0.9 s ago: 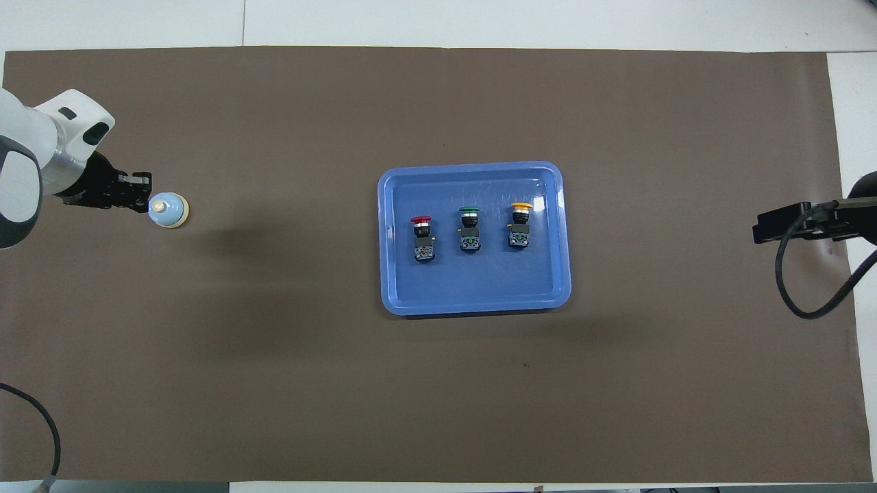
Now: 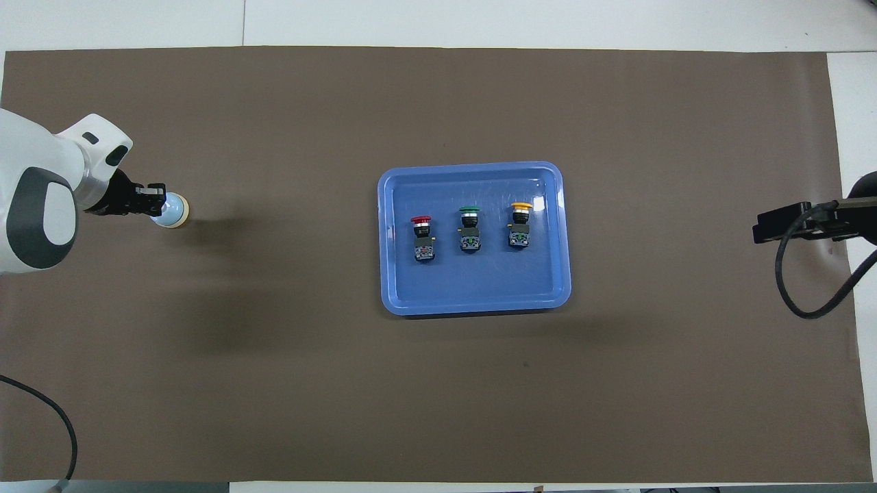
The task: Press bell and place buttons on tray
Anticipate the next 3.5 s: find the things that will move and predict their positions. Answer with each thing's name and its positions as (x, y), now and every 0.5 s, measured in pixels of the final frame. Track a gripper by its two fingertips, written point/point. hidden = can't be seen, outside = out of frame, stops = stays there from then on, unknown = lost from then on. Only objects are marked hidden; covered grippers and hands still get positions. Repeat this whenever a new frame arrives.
robot's left gripper: (147, 207)/(146, 207) (148, 207)/(148, 207) (145, 205)/(144, 205) (139, 213)/(139, 213) (140, 237)/(92, 240) (131, 241)/(61, 244) (121, 237)/(49, 240) (126, 234)/(51, 234)

